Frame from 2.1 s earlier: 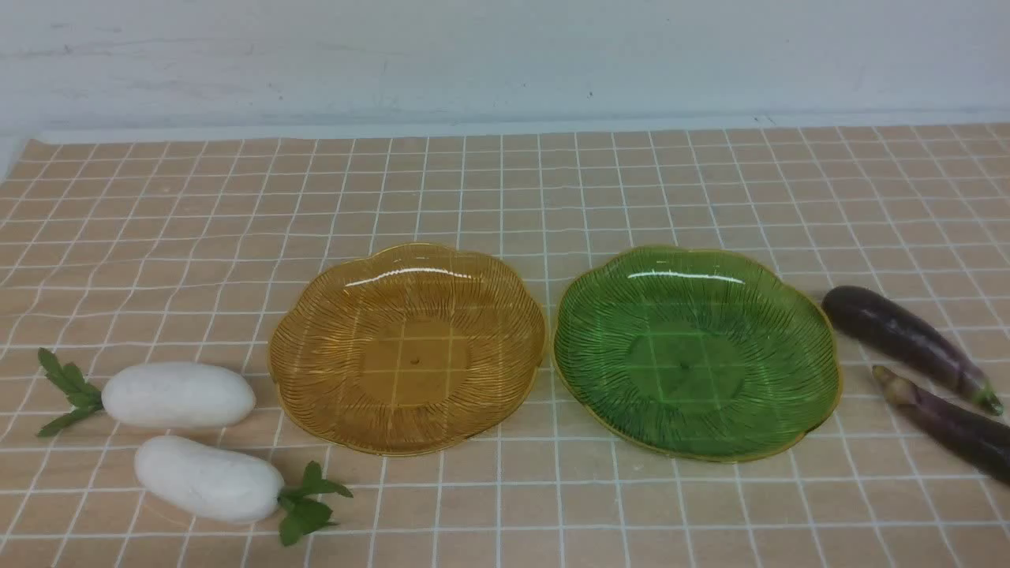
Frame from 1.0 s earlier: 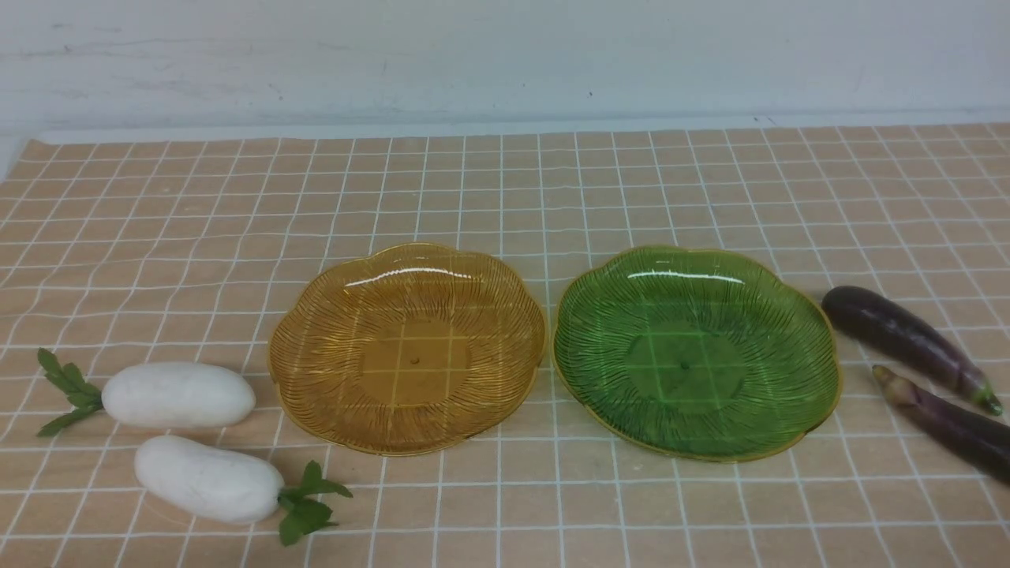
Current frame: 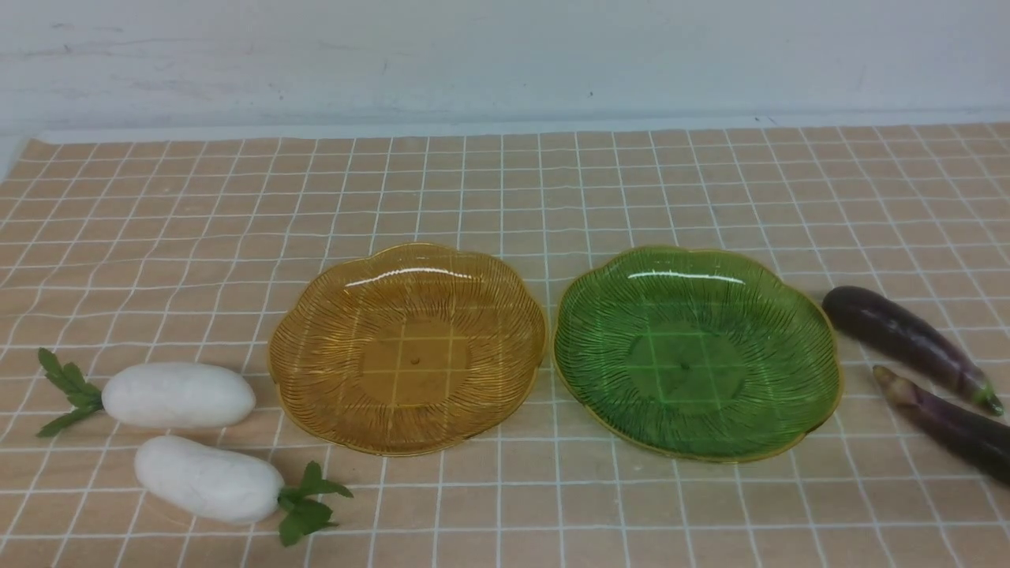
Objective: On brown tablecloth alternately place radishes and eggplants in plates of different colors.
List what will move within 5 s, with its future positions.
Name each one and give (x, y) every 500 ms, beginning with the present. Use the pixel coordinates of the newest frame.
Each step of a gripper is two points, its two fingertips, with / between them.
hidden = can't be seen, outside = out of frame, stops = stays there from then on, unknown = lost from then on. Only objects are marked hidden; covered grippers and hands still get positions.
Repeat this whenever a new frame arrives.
white radish with green leaves: (224, 484) (224, 484) (224, 484) (224, 484) (224, 484) (224, 484) (224, 484) (224, 484) (224, 484) (257, 453) (340, 375)
dark purple eggplant: (961, 429) (961, 429) (961, 429) (938, 392) (861, 343) (753, 362) (645, 380) stops
purple eggplant with green stem: (904, 339) (904, 339) (904, 339) (904, 339) (905, 339) (907, 338) (909, 338) (784, 202) (668, 293) (721, 327) (724, 330)
robot's left gripper: outside outside outside (127, 557)/(129, 555) (149, 517)/(160, 514) (148, 510)/(199, 502) (140, 502)/(207, 495) (58, 438)/(136, 445) (80, 516)/(184, 488) (166, 526)/(229, 475) (338, 291)/(386, 278)
robot's right gripper: outside outside outside (969, 465)/outside (669, 349)/(710, 340) (841, 309)/(880, 293) (874, 362)/(934, 340) (801, 251)/(841, 249) (665, 307)/(735, 289) (665, 248)/(742, 232) (671, 248)/(736, 234)

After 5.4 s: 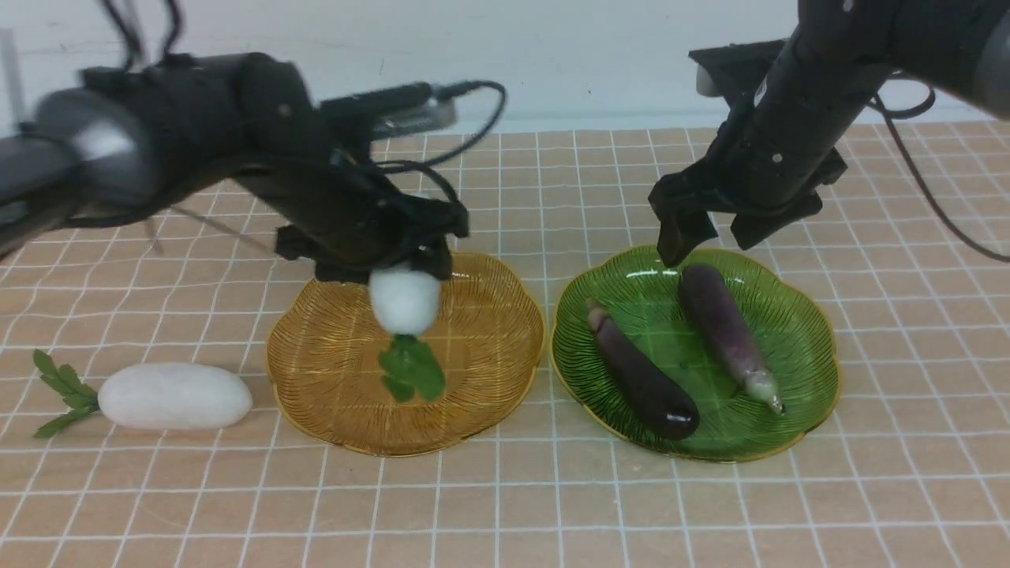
white radish with green leaves: (164, 394) (164, 394) (164, 394) (161, 369) (215, 338) (321, 292) (358, 314) stops
white radish with green leaves: (406, 312) (415, 346) (410, 349) (410, 349) (410, 349) (410, 349) (421, 357) stops
robot's left gripper: (412, 307)/(480, 300) (174, 304)/(177, 304) (110, 403)/(179, 377) (157, 415)/(229, 367) (148, 413)/(193, 391) (320, 286)/(364, 288) (317, 300)/(386, 322) (362, 238)/(362, 238) (360, 210)/(360, 210) (311, 61)/(311, 61) (5, 234)/(5, 234)
robot's right gripper: (667, 266)/(731, 251) (671, 266)/(734, 249) (671, 267)/(734, 249) (671, 267)/(734, 249) (669, 267)/(731, 249) (724, 296)/(736, 293) (953, 357)/(953, 357) outside outside outside outside

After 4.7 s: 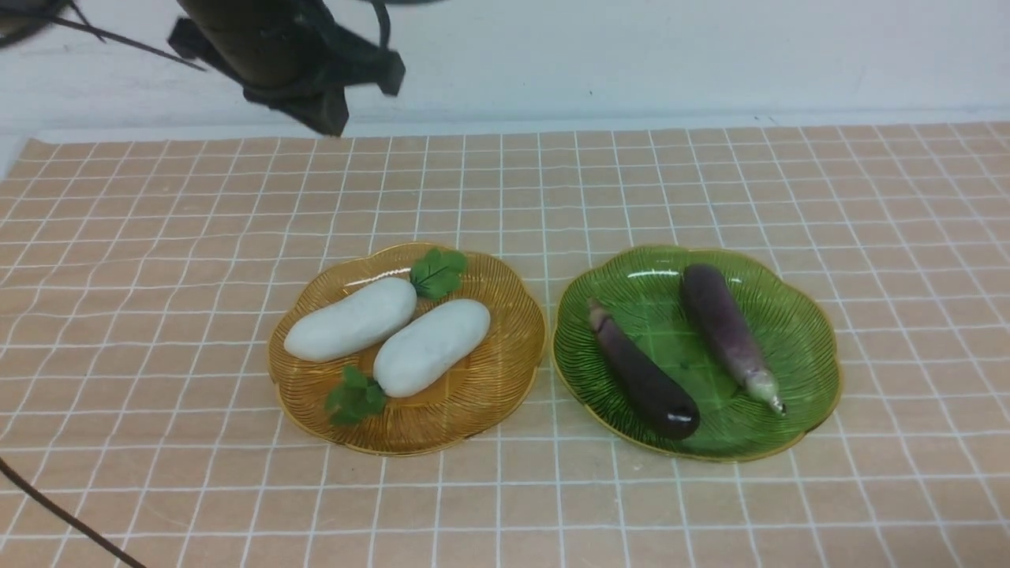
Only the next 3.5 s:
robot's left gripper: (191, 60)/(191, 60) outside (116, 515)/(116, 515) (117, 550)/(117, 550) outside stops

